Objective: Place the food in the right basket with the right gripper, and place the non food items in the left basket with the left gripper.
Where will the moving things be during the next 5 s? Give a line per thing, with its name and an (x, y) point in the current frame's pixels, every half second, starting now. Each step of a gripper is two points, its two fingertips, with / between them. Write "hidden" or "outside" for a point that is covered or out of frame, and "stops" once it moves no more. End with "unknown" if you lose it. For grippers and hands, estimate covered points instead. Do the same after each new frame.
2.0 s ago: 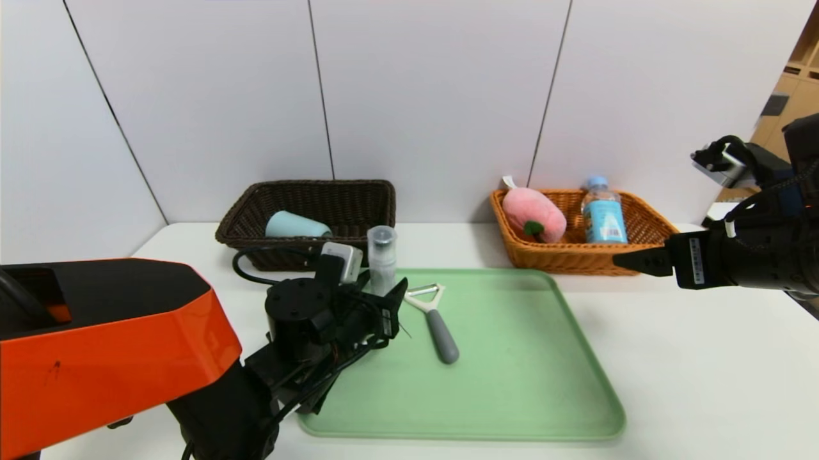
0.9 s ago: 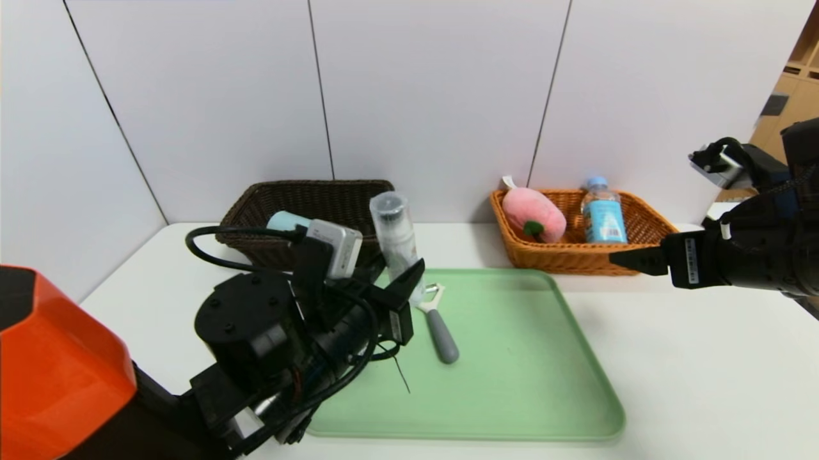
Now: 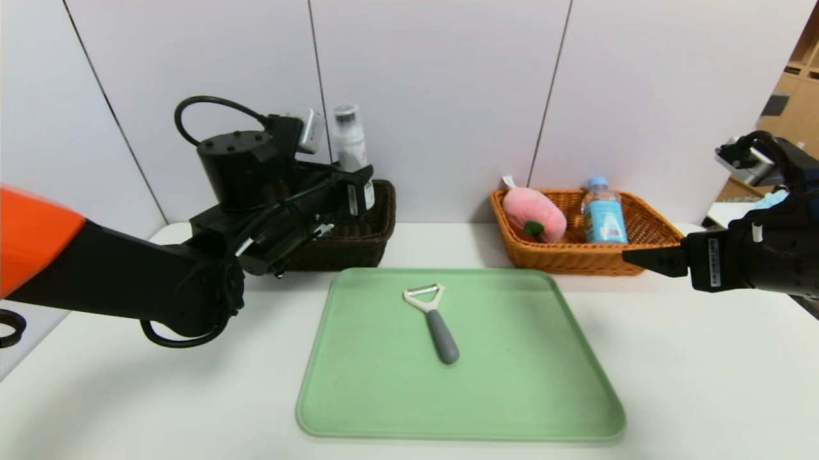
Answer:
clear plastic grinder bottle: (354, 157) (357, 170) (354, 177) (351, 182) (348, 189) (347, 197) (346, 205) stops
robot's left gripper: (351, 160)/(370, 163) (351, 179)/(368, 182) (349, 185)/(366, 189) (346, 196)/(361, 199) (346, 190)/(361, 193) (339, 189)/(359, 193) (329, 176)/(366, 183) (297, 118)/(351, 120) (295, 211)/(365, 214) (311, 299)/(389, 300) (344, 301)/(418, 291)
robot's right gripper: (634, 257)/(706, 247) (641, 267)/(714, 257) (643, 275)/(716, 264) (642, 274)/(716, 264) (641, 279)/(714, 268) (642, 280)/(716, 269) (645, 281)/(718, 271) (647, 291)/(721, 280) (647, 299)/(720, 288) (647, 309)/(720, 297) (648, 313)/(721, 300)

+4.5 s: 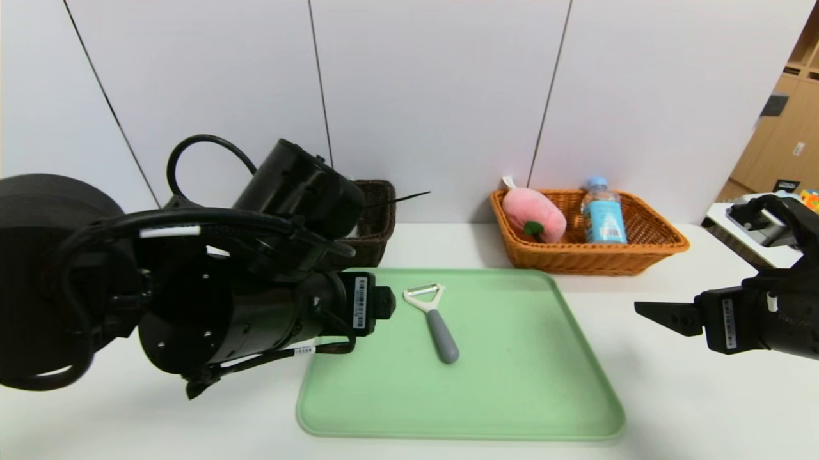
white peeler with gray handle: (435, 323) hidden hidden hidden hidden hidden hidden hidden hidden (275, 127) (271, 137)
robot's left gripper: (312, 299)/(390, 299) (347, 302)/(421, 291) (377, 321)/(448, 314) (394, 330)/(460, 327) (396, 335)/(460, 338) (405, 329)/(467, 332) (413, 328)/(451, 329) (423, 323)/(432, 324) (411, 278)/(421, 278) (316, 154)/(327, 156) (264, 145)/(273, 148)
robot's right gripper: (647, 310)/(721, 298) (648, 313)/(721, 301) (646, 322)/(719, 309) (643, 317)/(715, 304) (640, 284)/(713, 274) (640, 289)/(713, 279) (637, 289)/(708, 280) (639, 290)/(711, 281) (638, 299)/(709, 290) (635, 297)/(705, 287) (633, 299)/(702, 288)

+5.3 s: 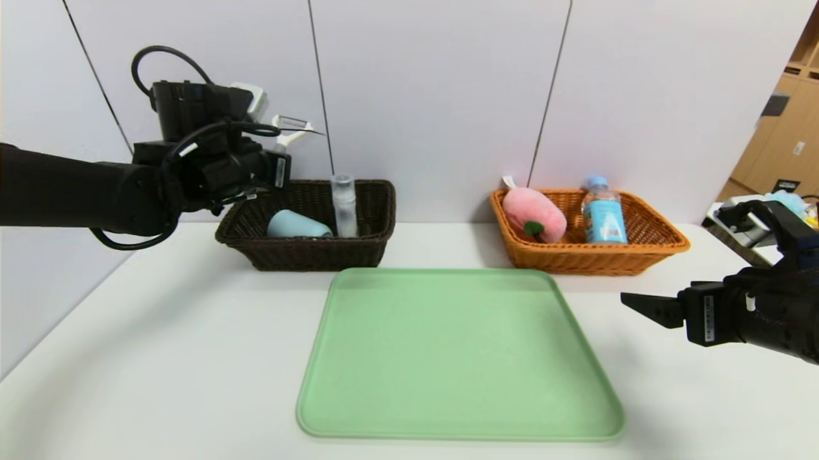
white peeler with gray handle: (274, 152) (282, 174) (279, 183) (280, 218) hidden hidden hidden hidden hidden hidden hidden
light blue cup: (297, 229) (297, 229) (297, 229) (300, 230) (308, 225) (316, 220) stops
robot's left gripper: (273, 159)/(282, 160) (285, 178)/(293, 180) (280, 180)/(292, 183) (264, 166)/(301, 174) (188, 111)/(249, 114) (93, 179)/(181, 173) outside/(63, 258) outside/(29, 358) outside/(21, 425) outside/(3, 459) outside
robot's right gripper: (632, 300)/(701, 289) (631, 305)/(699, 294) (630, 307)/(698, 295) (629, 307)/(697, 295) (634, 286)/(704, 276) (678, 285)/(755, 272) (739, 331)/outside (788, 379)/outside outside outside outside

